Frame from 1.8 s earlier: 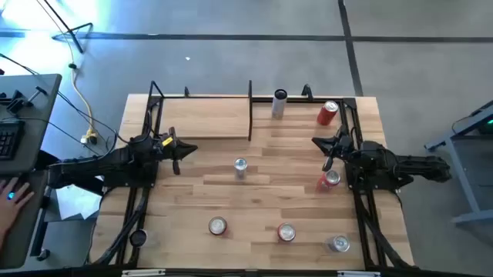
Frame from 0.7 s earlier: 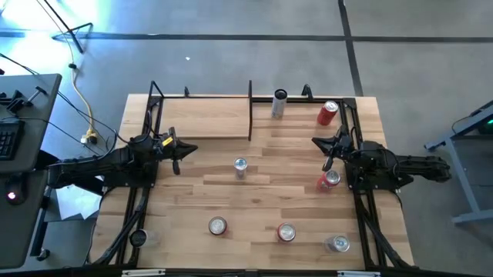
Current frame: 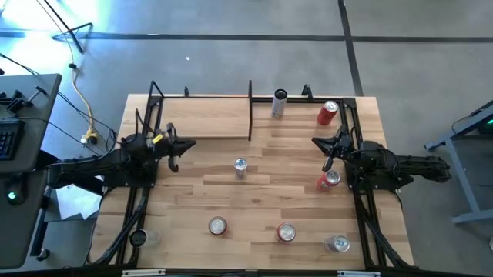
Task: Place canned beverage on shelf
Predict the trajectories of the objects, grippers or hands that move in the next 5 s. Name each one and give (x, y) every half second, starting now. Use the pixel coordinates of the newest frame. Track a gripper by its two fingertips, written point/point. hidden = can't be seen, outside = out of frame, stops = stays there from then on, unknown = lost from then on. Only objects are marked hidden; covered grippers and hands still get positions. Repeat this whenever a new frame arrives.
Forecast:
slim silver can: (240, 168) (240, 168) (240, 168) (240, 168) (240, 168) (240, 168) (240, 168) (240, 168) (240, 171) (240, 176) (240, 182)
robot's left gripper: (196, 143)/(196, 143) (207, 147)/(207, 147) (236, 153)/(236, 154) (240, 151)/(240, 164) (240, 152)/(243, 165) (240, 155)/(244, 168) (239, 154)/(243, 167) (239, 157)/(243, 171) (242, 160)/(242, 171) (243, 173)/(237, 183) (244, 174)/(237, 184)

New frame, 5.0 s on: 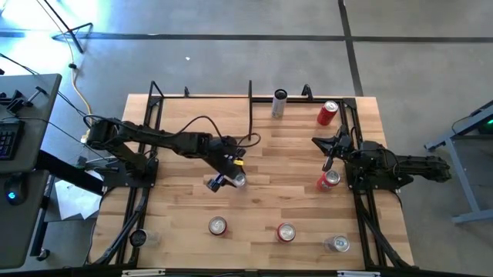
slim silver can: (240, 182) (242, 179) (243, 175) (242, 173) (241, 170) (240, 166) (240, 165) stops
robot's left gripper: (244, 174)/(237, 184) (246, 166)/(239, 181) (240, 160)/(241, 176) (245, 188)/(245, 189) (251, 183)/(251, 183) (232, 166)/(232, 166) (230, 177)/(230, 177) (240, 172)/(240, 172) (223, 157)/(223, 157) (226, 162)/(233, 170) (230, 153)/(240, 162)

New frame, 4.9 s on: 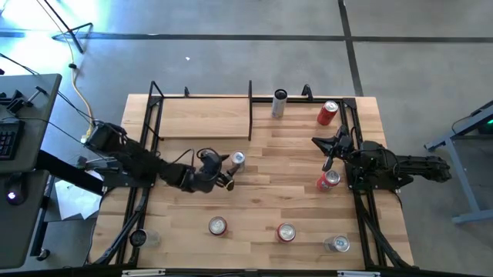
slim silver can: (239, 162) (239, 160) (239, 158) (236, 154) (216, 130) (203, 111) stops
robot's left gripper: (230, 155)/(239, 164) (232, 150)/(242, 159) (237, 146)/(246, 156) (238, 143)/(244, 152) (218, 120)/(220, 130) (205, 100)/(208, 109) (204, 99)/(208, 109) (202, 98)/(207, 108) (194, 89)/(201, 99) (213, 111)/(213, 111) (217, 113)/(217, 113)

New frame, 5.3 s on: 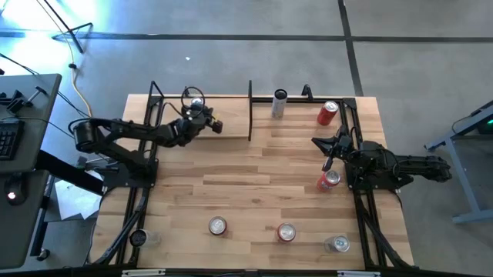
slim silver can: (199, 109) (193, 104) (188, 102) (183, 100) (179, 99) (177, 98) stops
robot's left gripper: (212, 108)/(212, 108) (204, 101)/(204, 101) (198, 101)/(198, 101) (190, 100)/(190, 100) (193, 96)/(193, 96) (184, 93)/(184, 93) (182, 91)/(182, 91) (190, 98)/(190, 98) (209, 124)/(209, 124) (211, 129)/(211, 129) (213, 134)/(213, 134)
robot's right gripper: (312, 139)/(312, 139) (312, 139)/(312, 139) (312, 139)/(312, 139) (312, 139)/(312, 139) (312, 139)/(312, 139) (312, 139)/(312, 139) (312, 139)/(312, 139) (312, 138)/(312, 138) (321, 126)/(321, 126) (322, 115)/(330, 110) (321, 106)/(334, 102)

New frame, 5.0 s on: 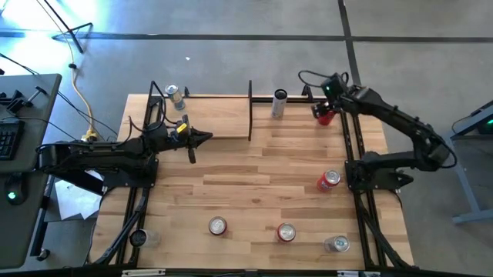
red soda can: (327, 113) (327, 113) (325, 115) (314, 126) (303, 137) (256, 154) (240, 158) (231, 159) (228, 158) stops
robot's right gripper: (321, 106)/(334, 102) (323, 107)/(337, 104) (322, 108)/(335, 104) (320, 114)/(331, 110) (298, 133)/(309, 128) (251, 150)/(260, 142) (225, 159)/(233, 150) (220, 158)/(227, 146) (223, 160)/(228, 148) (242, 158)/(242, 158) (256, 156)/(256, 156)

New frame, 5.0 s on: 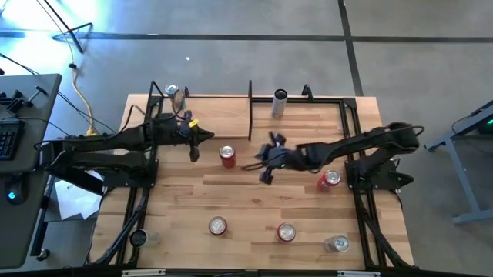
red soda can: (227, 157) (227, 157) (227, 157) (228, 157) (229, 157) (230, 157) (230, 157) (229, 157) (229, 157) hidden (206, 124)
robot's left gripper: (214, 135)/(214, 135) (217, 143)/(217, 147) (220, 146)/(223, 160) (224, 141)/(228, 155) (226, 141)/(230, 155) (227, 143)/(232, 156) (226, 144)/(231, 156) (227, 144)/(232, 157) (226, 146)/(230, 157) (214, 141)/(212, 152) (203, 109)/(200, 121)
robot's right gripper: (256, 156)/(256, 156) (267, 150)/(267, 150) stops

